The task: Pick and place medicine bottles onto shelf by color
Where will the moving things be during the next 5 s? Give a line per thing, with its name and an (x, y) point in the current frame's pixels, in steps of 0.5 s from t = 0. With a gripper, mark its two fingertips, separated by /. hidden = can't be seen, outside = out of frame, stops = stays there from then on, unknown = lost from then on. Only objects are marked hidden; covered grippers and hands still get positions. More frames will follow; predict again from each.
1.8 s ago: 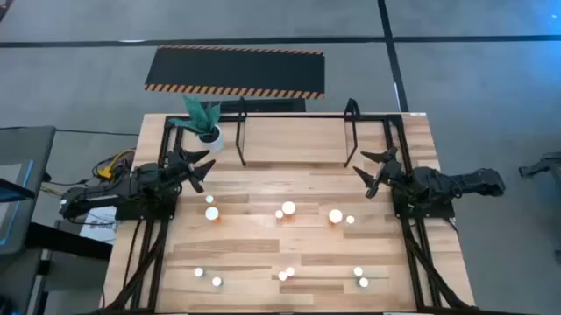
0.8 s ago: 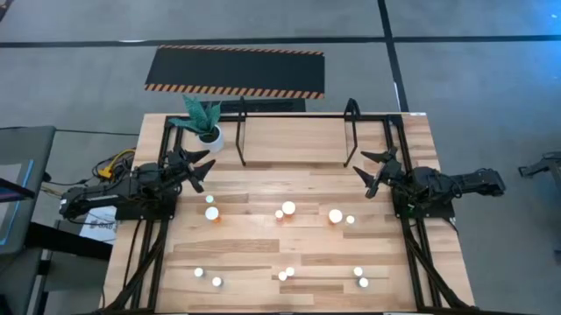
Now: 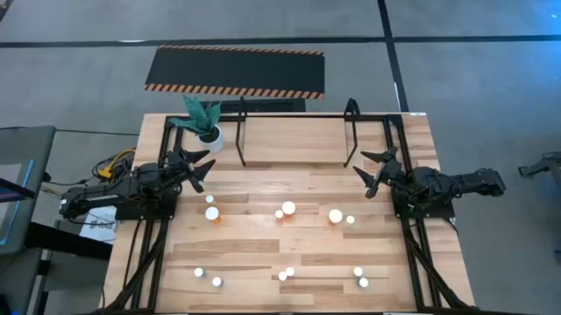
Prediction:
robot's right gripper: (353, 167)/(361, 153) (353, 167)/(361, 153) (353, 167)/(361, 153) (354, 167)/(360, 153) (356, 173)/(357, 160) (362, 164)/(363, 152) (359, 156)/(362, 145) (345, 160)/(353, 156) (328, 178)/(340, 175) (329, 200)/(338, 189) (331, 215)/(335, 201)

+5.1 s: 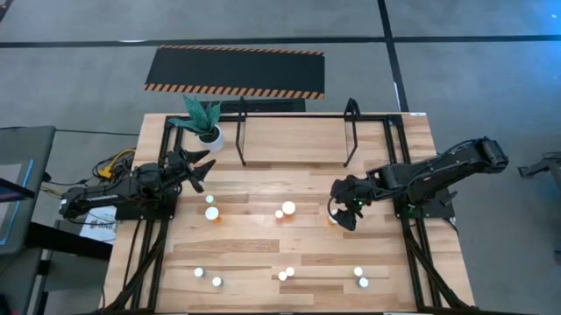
robot's right gripper: (332, 218)/(335, 203) (332, 223)/(334, 203) (334, 229)/(335, 208) (329, 225)/(334, 206) (327, 222)/(335, 206) (328, 219)/(336, 208) (330, 219)/(338, 208) (329, 219)/(337, 208) (328, 218)/(334, 210) (329, 216)/(335, 208) (327, 205)/(334, 196)

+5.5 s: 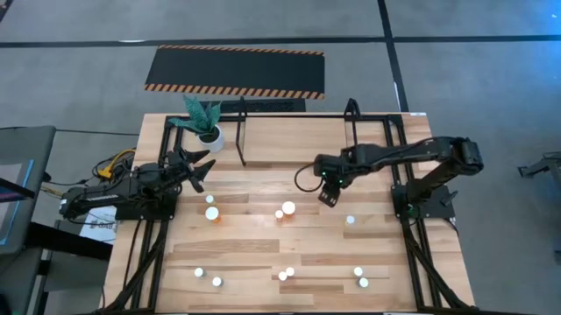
large orange bottle with white cap: hidden hidden (328, 165) (322, 151) hidden hidden hidden (327, 125) hidden hidden hidden
robot's right gripper: (326, 194)/(331, 184) (329, 187)/(330, 175) (328, 171)/(328, 160) (325, 161)/(326, 150) (320, 148)/(324, 138) (321, 139)/(328, 131) (320, 142)/(325, 132) (324, 139)/(327, 129) (327, 135)/(330, 125) stops

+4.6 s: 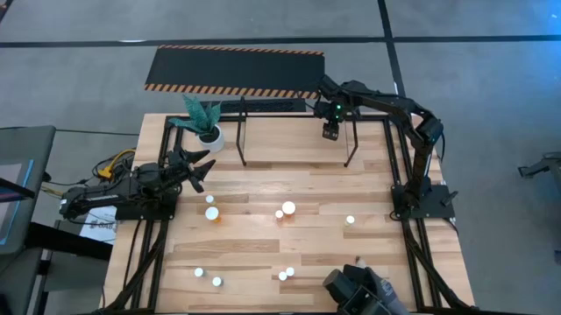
robot's right gripper: (325, 132)/(328, 122) (325, 132)/(327, 122) (325, 135)/(329, 120) (325, 133)/(332, 116) (328, 131)/(336, 114) (328, 139)/(338, 121) (331, 177)/(345, 162) (342, 205)/(358, 200) (342, 216)/(364, 212) (339, 219)/(362, 215) (340, 220)/(361, 217)

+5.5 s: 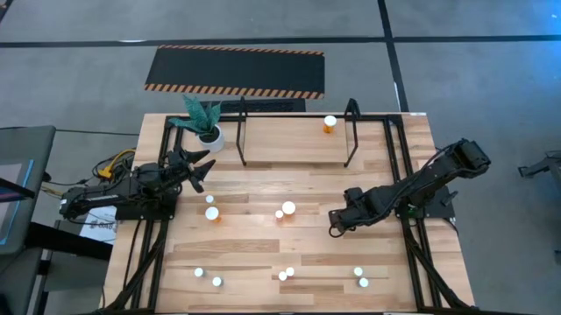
robot's right gripper: (341, 220)/(356, 218) (342, 221)/(354, 219) (343, 222)/(349, 221) (338, 217)/(344, 216) (328, 203)/(333, 201) (318, 188)/(323, 185) (309, 177)/(313, 175) (297, 179)/(301, 176) (296, 168)/(300, 164) (307, 151)/(311, 146) (307, 141)/(311, 134)

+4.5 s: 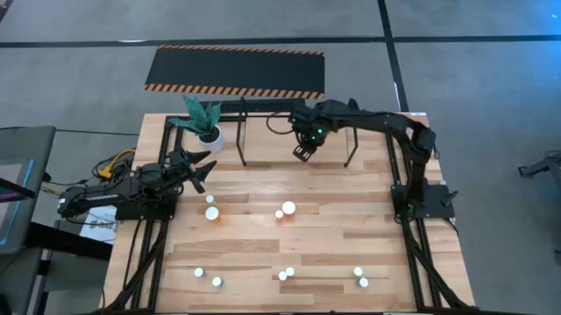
robot's right gripper: (307, 151)/(311, 146) (307, 141)/(311, 134) (308, 138)/(311, 132) (305, 133)/(308, 127) stops

